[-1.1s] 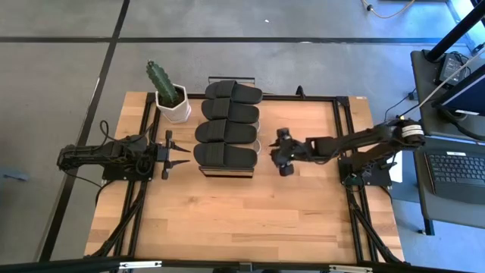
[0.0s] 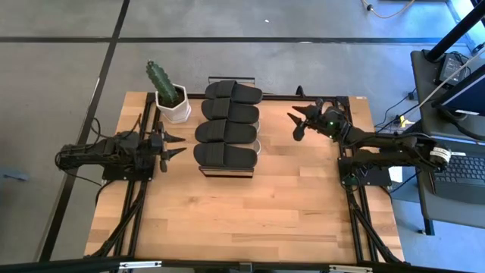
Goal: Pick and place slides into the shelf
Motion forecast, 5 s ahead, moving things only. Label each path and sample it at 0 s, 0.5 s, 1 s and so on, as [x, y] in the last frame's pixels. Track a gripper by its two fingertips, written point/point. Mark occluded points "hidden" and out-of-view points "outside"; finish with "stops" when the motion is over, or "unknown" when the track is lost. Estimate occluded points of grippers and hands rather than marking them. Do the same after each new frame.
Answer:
robot's left gripper: [186, 140]/[187, 147] [185, 137]/[186, 144] [185, 140]/[185, 148] [189, 144]/[189, 152] [192, 148]/[192, 155] stops
robot's right gripper: [287, 113]/[291, 107] [301, 112]/[306, 106] [308, 115]/[313, 111] [309, 115]/[314, 110] [308, 116]/[313, 111] [312, 117]/[317, 112] [313, 122]/[318, 117] stops

